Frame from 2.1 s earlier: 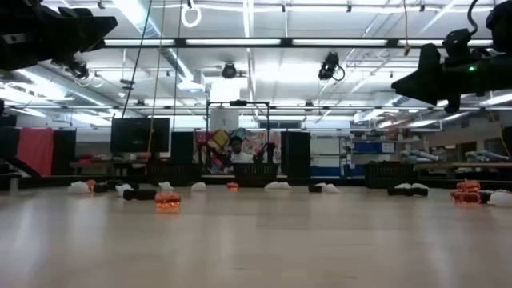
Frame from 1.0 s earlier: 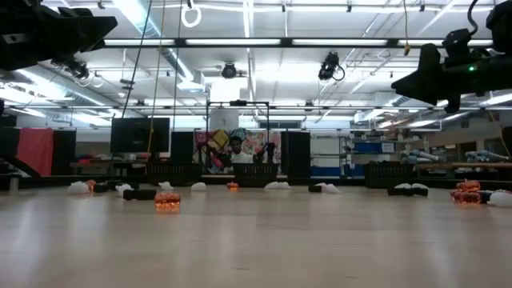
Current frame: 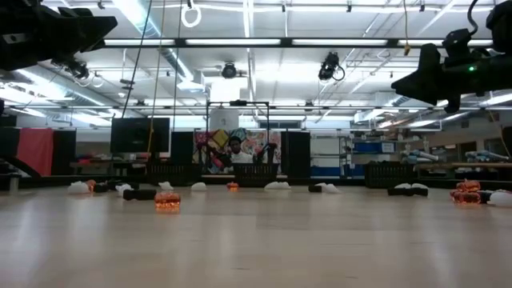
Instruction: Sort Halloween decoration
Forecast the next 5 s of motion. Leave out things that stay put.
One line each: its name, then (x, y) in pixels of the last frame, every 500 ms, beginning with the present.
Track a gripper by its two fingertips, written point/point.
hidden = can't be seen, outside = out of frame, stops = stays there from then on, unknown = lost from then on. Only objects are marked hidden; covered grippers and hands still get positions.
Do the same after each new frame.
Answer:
black bat decoration: (401, 192) (401, 192) (401, 192) (401, 192) (401, 192) (401, 192) (401, 192) (401, 192) (401, 192) (406, 192) (390, 165)
robot's left gripper: (110, 23)/(109, 23) (110, 23)/(109, 22) (107, 1)/outside (128, 27)/(127, 26) (144, 51)/(144, 51) (165, 75)/(165, 71) (173, 86)/(174, 81) (179, 74)/(181, 71) stops
robot's right gripper: (391, 87)/(396, 93) (391, 87)/(396, 92) (392, 74)/(397, 80) (389, 60)/(390, 69) (371, 72)/(371, 78) (349, 114)/(350, 116) (387, 155)/(388, 156) (405, 177)/(400, 175) (406, 201)/(399, 197) (406, 195)/(404, 194) (388, 167)/(386, 166)

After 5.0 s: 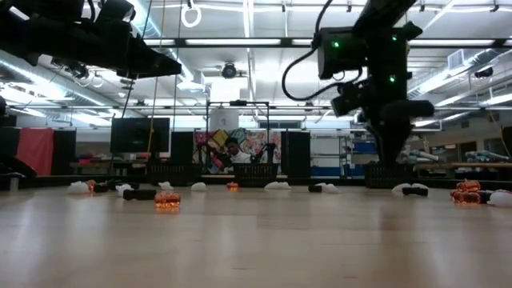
black plastic basket: (389, 175) (389, 175) (389, 175) (389, 175) (388, 175) (378, 176) (370, 176) stops
robot's right gripper: (388, 167)/(386, 166) (372, 142)/(373, 141) (383, 167)/(385, 166) (384, 180)/(387, 178) (370, 183)/(372, 180) (364, 184)/(357, 180) (365, 172)/(362, 167) (359, 173)/(362, 169) (367, 177)/(369, 172) (369, 148)/(371, 145) (404, 165)/(407, 164)

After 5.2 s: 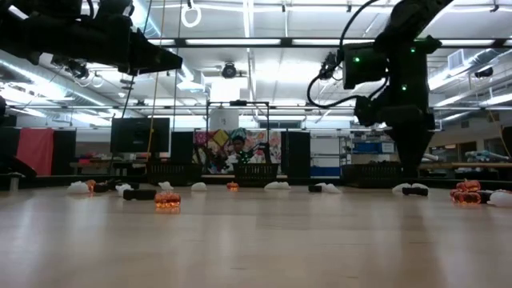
black bat decoration: (415, 191) (416, 191) (417, 191) (376, 163) (362, 154) hidden hidden hidden hidden hidden hidden
robot's right gripper: (410, 173)/(415, 173) (418, 197)/(421, 195) (417, 195)/(418, 194) (367, 161)/(368, 161) (360, 153)/(361, 152) (366, 176)/(368, 176) (362, 171)/(370, 170) (339, 151)/(345, 150) (314, 166)/(317, 166) (310, 183)/(308, 181) (317, 196)/(314, 194)

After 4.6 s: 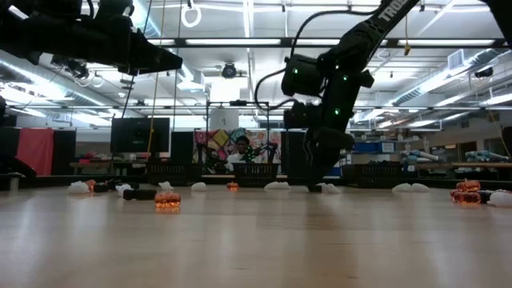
black bat decoration: (315, 189) (316, 189) (323, 188) (339, 170) (354, 152) (361, 162) hidden hidden hidden hidden hidden
white ghost decoration: (330, 189) (330, 189) (334, 188) (338, 188) (343, 189) stops
robot's left gripper: (181, 64)/(182, 62) (180, 66)/(182, 64) (180, 66)/(182, 64) (180, 68)/(182, 66) (180, 68)/(182, 66) (180, 68)/(182, 66) (180, 68)/(182, 66) (180, 68)/(182, 66) (174, 113)/(171, 111) (200, 141)/(197, 143) (215, 169)/(213, 171)
robot's right gripper: (311, 189)/(308, 187) (318, 196)/(315, 195) (321, 190)/(320, 190) (335, 165)/(333, 164) (354, 156)/(354, 154) (360, 166)/(361, 165) (369, 180)/(372, 178) (357, 155)/(361, 154) (295, 121)/(299, 123) (269, 102)/(271, 106) (267, 98)/(269, 101)

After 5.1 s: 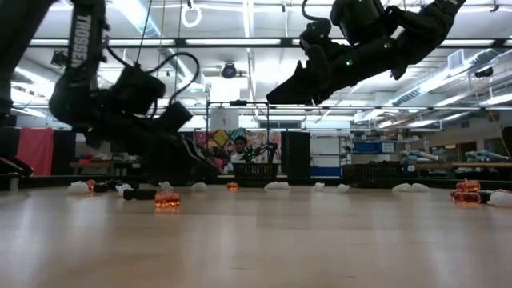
white ghost decoration: (198, 186) hidden hidden hidden hidden (262, 124) hidden hidden hidden hidden hidden
robot's left gripper: (220, 176)/(218, 179) (214, 197)/(212, 200) (210, 199)/(210, 200) (221, 176)/(220, 176) (262, 150)/(263, 147) (282, 117)/(283, 115) (267, 155)/(269, 154) (261, 161)/(265, 160) (263, 141)/(269, 141) (248, 152)/(250, 153) (224, 159)/(225, 163)
robot's right gripper: (267, 98)/(269, 101) (268, 101)/(270, 104) (268, 101)/(270, 104) (284, 99)/(286, 101) (303, 107)/(307, 110) (318, 108)/(321, 110) (317, 109)/(320, 111) (314, 106)/(318, 108) (315, 107)/(318, 109) (315, 107)/(318, 109) (320, 114)/(323, 115)

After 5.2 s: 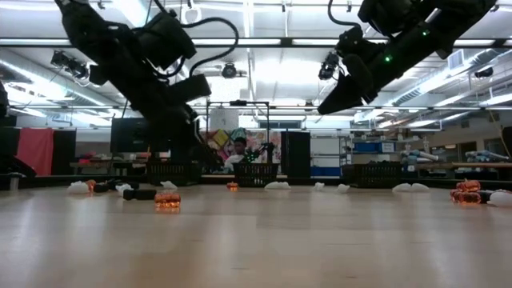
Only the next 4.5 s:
white ghost decoration: (343, 189) (343, 189) (343, 189) hidden hidden hidden (330, 188) hidden hidden hidden
robot's left gripper: (214, 160)/(213, 164) (285, 144)/(288, 145) (335, 156)/(342, 157) (351, 179)/(360, 180) (350, 199)/(356, 201) (350, 197)/(354, 198) (341, 186)/(343, 187) (325, 165)/(327, 166) (282, 142)/(285, 142) (261, 156)/(266, 155)
robot's right gripper: (318, 111)/(321, 113) (318, 83)/(321, 86) (328, 77)/(330, 80) (325, 70)/(328, 74) stops

